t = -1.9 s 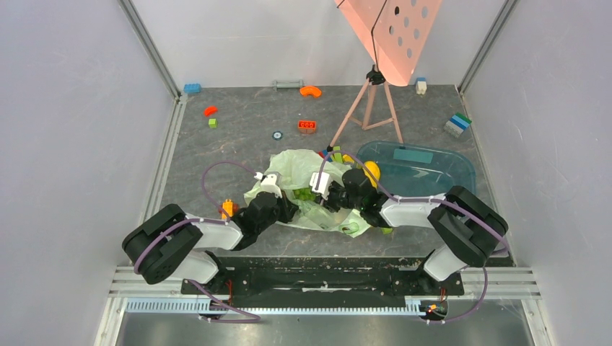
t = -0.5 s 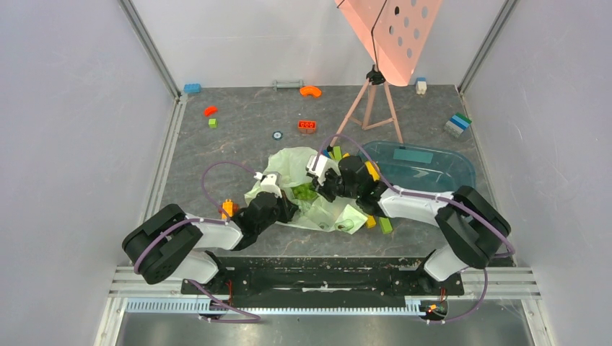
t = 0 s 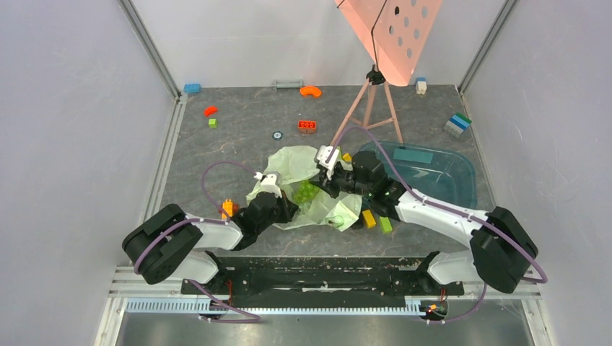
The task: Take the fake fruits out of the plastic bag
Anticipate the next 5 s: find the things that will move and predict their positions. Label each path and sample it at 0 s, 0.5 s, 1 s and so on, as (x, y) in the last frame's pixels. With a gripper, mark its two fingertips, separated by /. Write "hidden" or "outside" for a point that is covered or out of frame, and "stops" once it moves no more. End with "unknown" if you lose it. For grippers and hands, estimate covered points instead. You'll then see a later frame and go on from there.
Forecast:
green grape bunch: (306, 192) (308, 193) (308, 187) (317, 161) (352, 143) (393, 158) (402, 182) (406, 194) (406, 195) hidden hidden
robot's right gripper: (309, 181)/(309, 181) (310, 181)/(310, 180) (310, 182)/(310, 182) (312, 140)/(312, 140) (367, 119)/(367, 119) (402, 139)/(402, 139) (410, 165)/(410, 165) (403, 167)/(421, 170) (356, 162)/(376, 153) (328, 185)/(344, 174) (336, 187)/(336, 187)

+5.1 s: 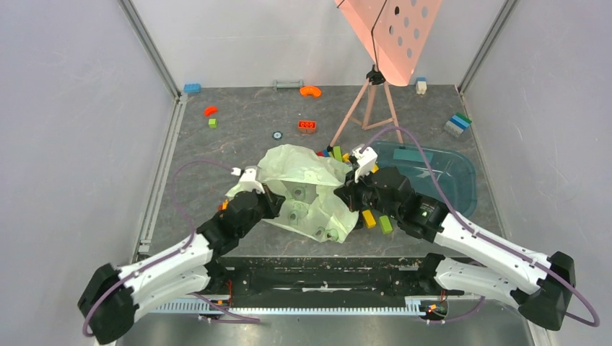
pale green plastic bag: (300, 193) (292, 197) (297, 197) (311, 195) (321, 193) (324, 192) (327, 191) (326, 194) (322, 196) (316, 195) (298, 192)
robot's left gripper: (284, 197)/(284, 197) (273, 195)/(274, 195) (288, 200)/(292, 200) (310, 190)/(316, 191) (319, 187)/(326, 188) (328, 185)/(342, 188) (336, 189)/(352, 193) (348, 189)/(354, 190) (328, 185)/(334, 186) (304, 184)/(310, 186) (294, 187)/(303, 190)
robot's right gripper: (334, 190)/(334, 190) (308, 215)/(308, 215) (338, 199)/(338, 199) (358, 204)/(358, 204) (364, 205)/(364, 205) (357, 209)/(357, 209) (355, 209)/(355, 209) (355, 209)/(355, 209) (354, 208)/(355, 208) (354, 209)/(354, 209) (328, 187)/(328, 187)

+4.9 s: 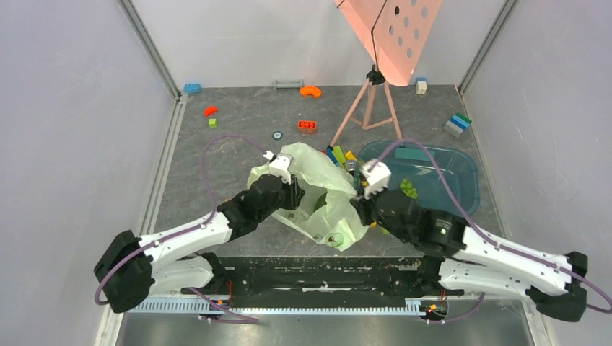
pale green plastic bag: (311, 195) (277, 189) (285, 202) (290, 219) (288, 225) (290, 224) (292, 224) (294, 223) (299, 220) (304, 216) (309, 213)
robot's left gripper: (297, 189)/(304, 191) (277, 181)/(290, 183) (273, 189)/(286, 191) (274, 204)/(281, 205) (265, 228)/(276, 227) (261, 210)/(285, 209) (279, 201)/(295, 203) (291, 202)/(300, 204) (287, 190)/(302, 194) (289, 186)/(306, 191) (299, 185)/(315, 191)
robot's right gripper: (349, 200)/(349, 200) (278, 151)/(278, 151) (314, 208)/(314, 208) (323, 259)/(323, 259) stops

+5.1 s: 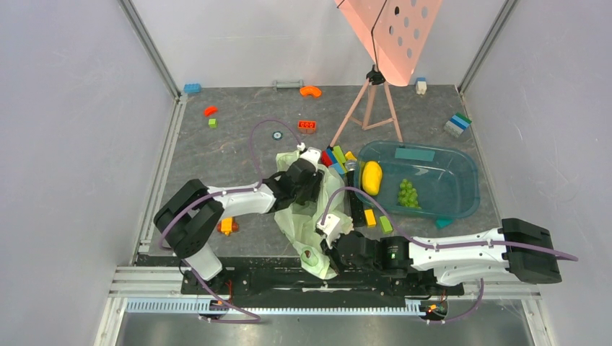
pale green plastic bag: (310, 211) (310, 210) (307, 209) (300, 202) (294, 198) (294, 205) (288, 218) (285, 230) (286, 241) stops
dark green avocado: hidden hidden hidden (295, 192) (293, 187) (296, 171) (312, 158) (348, 153) (378, 155) (386, 169) (393, 182)
robot's left gripper: (302, 183)/(317, 189) (302, 184)/(317, 189) (296, 185)/(311, 190) (289, 184)/(305, 189) (278, 188)/(294, 193) (271, 173)/(287, 178) (303, 155)/(318, 161) (343, 149)/(357, 155) (382, 151)/(393, 157) (393, 163)/(404, 170) (390, 162)/(406, 170)
robot's right gripper: (319, 259)/(319, 259) (318, 257)/(318, 257) (318, 256)/(318, 256) (328, 234)/(328, 234) (332, 202)/(332, 202) (329, 211)/(329, 211) (326, 239)/(326, 239) (326, 258)/(326, 257) (331, 265)/(331, 265) stops

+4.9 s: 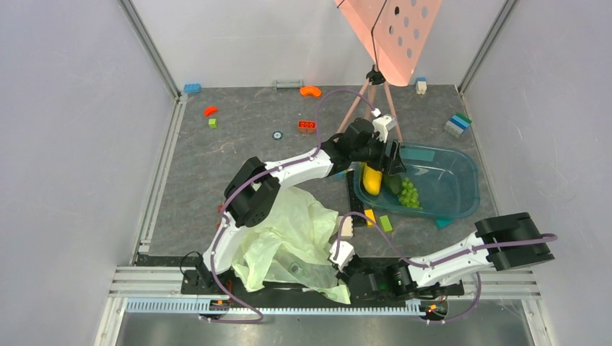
pale green plastic bag: (286, 245) (286, 243) (284, 231) (267, 197) (254, 183) (258, 190) (261, 194) (262, 173) (266, 154) (271, 154) (272, 154)
robot's left gripper: (390, 162)/(406, 170) (379, 156)/(398, 164) (298, 123)/(324, 127) (217, 153)/(247, 148) (190, 166)/(222, 157) (201, 168)/(232, 162) (209, 171)/(239, 166) (201, 173)/(232, 167) (195, 174)/(226, 168) (203, 178)/(233, 173) (209, 182)/(239, 178)
robot's right gripper: (330, 262)/(331, 262) (331, 260)/(331, 260) (322, 249)/(323, 249) (295, 171)/(295, 171) (292, 160)/(293, 159) (291, 179)/(313, 157) (290, 194)/(309, 166) (289, 148)/(290, 147) (295, 150)/(311, 136) (319, 178)/(341, 154) (344, 200)/(366, 181)

